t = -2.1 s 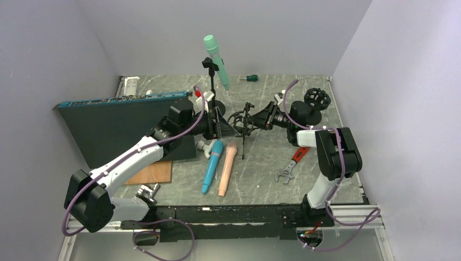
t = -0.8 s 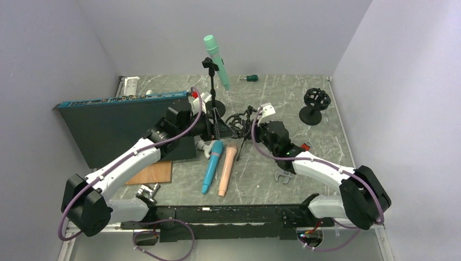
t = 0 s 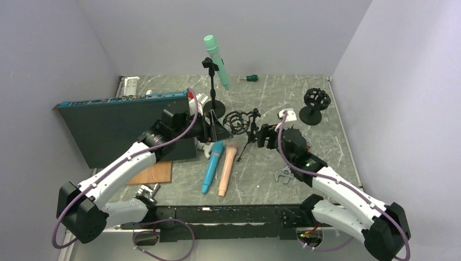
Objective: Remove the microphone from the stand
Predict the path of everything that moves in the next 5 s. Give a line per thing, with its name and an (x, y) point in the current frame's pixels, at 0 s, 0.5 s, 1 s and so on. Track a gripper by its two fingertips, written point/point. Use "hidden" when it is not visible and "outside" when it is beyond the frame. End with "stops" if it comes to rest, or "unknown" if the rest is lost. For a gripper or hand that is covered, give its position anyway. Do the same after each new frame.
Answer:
black tripod stand with shock mount: (243, 129) (244, 130) (244, 132) (244, 134) (244, 135) (244, 135) (249, 124) (258, 107) (262, 98) stops
robot's left gripper: (223, 136)/(232, 135) (216, 134)/(227, 135) (212, 133)/(223, 135) (210, 134)/(222, 136) (205, 132)/(217, 135) (203, 132)/(215, 136) (199, 134)/(212, 138) (193, 133)/(207, 137) (193, 129)/(208, 132) (191, 128)/(205, 133) (177, 133)/(193, 137)
robot's right gripper: (257, 131)/(274, 128) (254, 104)/(271, 102) (249, 121)/(265, 120) (248, 112)/(265, 112) (257, 142)/(270, 144) (242, 149)/(252, 153) (251, 128)/(257, 133) (261, 106)/(269, 112) (252, 125)/(267, 129) (240, 105)/(257, 102) (217, 76)/(230, 70)

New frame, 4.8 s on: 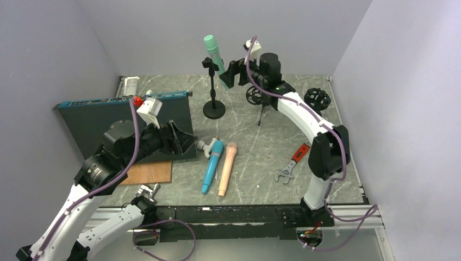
green microphone: (217, 62) (215, 62) (213, 63) (218, 67) (218, 69) (218, 69) (218, 69) (222, 70) (240, 63) (254, 102) (254, 148)
black round-base microphone stand with clip: (212, 91) (212, 92) (211, 92) (210, 98) (211, 104) stops
robot's left gripper: (182, 132)/(197, 136) (176, 131)/(193, 135) (177, 128)/(194, 132) (172, 93)/(193, 104) (178, 69)/(193, 83) (196, 64)/(203, 78) (205, 73)/(211, 85) (212, 77)/(213, 80) (210, 77)/(212, 82) (204, 74)/(212, 87) (195, 71)/(209, 82)
robot's right gripper: (220, 76)/(236, 69) (213, 81)/(224, 75) (214, 80)/(220, 76) (218, 88)/(222, 83) (215, 92)/(218, 87) (216, 91)/(219, 87) (216, 91)/(219, 87) (217, 91)/(220, 86) (234, 84)/(239, 81) (250, 116)/(256, 114) (243, 168)/(248, 170)

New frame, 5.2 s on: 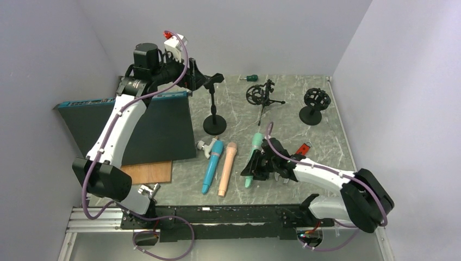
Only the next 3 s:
green microphone: (254, 159) (247, 161) (241, 162) (236, 163) stops
robot's left gripper: (192, 72)/(208, 80) (201, 70)/(216, 78) (207, 74)/(216, 79) (208, 76)/(216, 82) (209, 84)/(216, 89) (212, 90)/(219, 95) (207, 75)/(223, 86)
robot's right gripper: (242, 174)/(247, 176) (234, 177)/(239, 179) (229, 174)/(239, 178) (231, 170)/(247, 173) (244, 144)/(263, 146) (254, 123)/(273, 123) (261, 120)/(281, 120)

